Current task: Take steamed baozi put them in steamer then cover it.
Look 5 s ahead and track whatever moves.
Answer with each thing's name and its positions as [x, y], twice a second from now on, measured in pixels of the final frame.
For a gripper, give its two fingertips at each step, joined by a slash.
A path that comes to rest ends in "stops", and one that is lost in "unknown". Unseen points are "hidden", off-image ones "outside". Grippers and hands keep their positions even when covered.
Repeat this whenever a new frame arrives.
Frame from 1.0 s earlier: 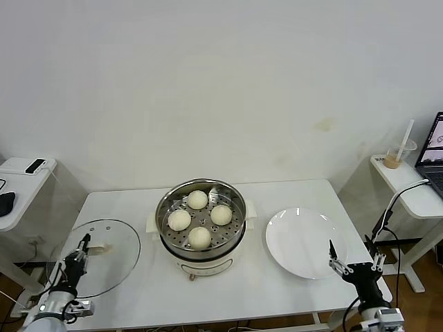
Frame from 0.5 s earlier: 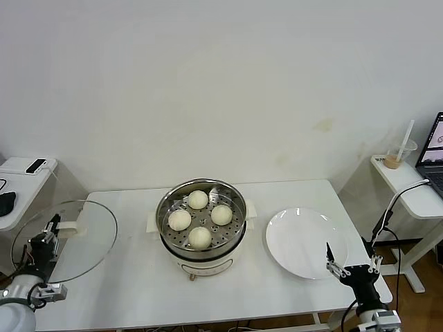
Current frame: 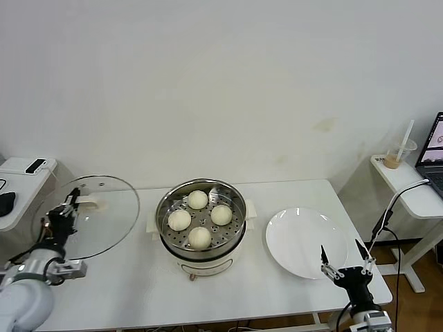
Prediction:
glass lid with cream handle: [86, 217] [134, 210] [160, 209] [186, 208] [199, 211] [201, 212] stops
robot's left gripper: [75, 190]/[76, 192] [124, 183]/[125, 185] [161, 180]/[162, 182] [186, 181]/[187, 183] [194, 185]/[195, 186] [196, 188]/[196, 190] [197, 188]/[197, 190] [197, 188]/[198, 190] [196, 186]/[198, 195] [193, 185]/[199, 205] [162, 203]/[185, 221]
robot's right gripper: [360, 242]/[327, 246] [344, 241]/[313, 246] [327, 244]/[298, 249] [322, 245]/[293, 251] [320, 245]/[291, 252] [318, 246]/[290, 252] [315, 246]/[287, 252] [314, 246]/[285, 252] [312, 246]/[284, 254] [313, 249]/[285, 256] [317, 252]/[289, 259]

